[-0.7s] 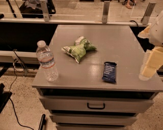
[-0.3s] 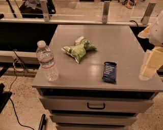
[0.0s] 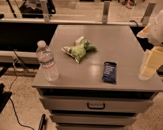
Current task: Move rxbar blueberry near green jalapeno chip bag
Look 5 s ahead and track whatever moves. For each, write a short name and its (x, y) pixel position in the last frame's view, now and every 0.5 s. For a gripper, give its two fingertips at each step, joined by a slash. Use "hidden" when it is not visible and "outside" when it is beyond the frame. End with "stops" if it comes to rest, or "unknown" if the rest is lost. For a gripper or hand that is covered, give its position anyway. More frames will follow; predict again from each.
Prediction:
blue rxbar blueberry bar: (110, 72) (110, 72) (110, 72) (110, 72) (110, 72) (109, 72) (109, 73) (109, 75) (109, 75) (108, 71) (105, 59)
robot gripper with yellow fingers: (143, 78)/(137, 36) (133, 78)/(127, 41) (125, 80)/(120, 47) (119, 83)/(115, 52) (115, 86)/(111, 57) (112, 87)/(108, 62) (111, 87)/(106, 64) (109, 82)/(106, 67) (109, 82)/(106, 67) (108, 79)/(105, 63) (105, 67)/(102, 51)

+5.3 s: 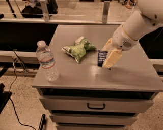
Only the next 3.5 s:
blue rxbar blueberry bar: (105, 59) (103, 56) (100, 53) (97, 52) (96, 52) (96, 53) (98, 56) (98, 56)
robot gripper with yellow fingers: (104, 67)/(102, 51) (102, 63)/(101, 49) (99, 59)/(100, 47) (95, 58)/(97, 47) (93, 58)/(96, 47) (92, 59)/(97, 45) (91, 62)/(100, 41) (102, 58)/(109, 35)

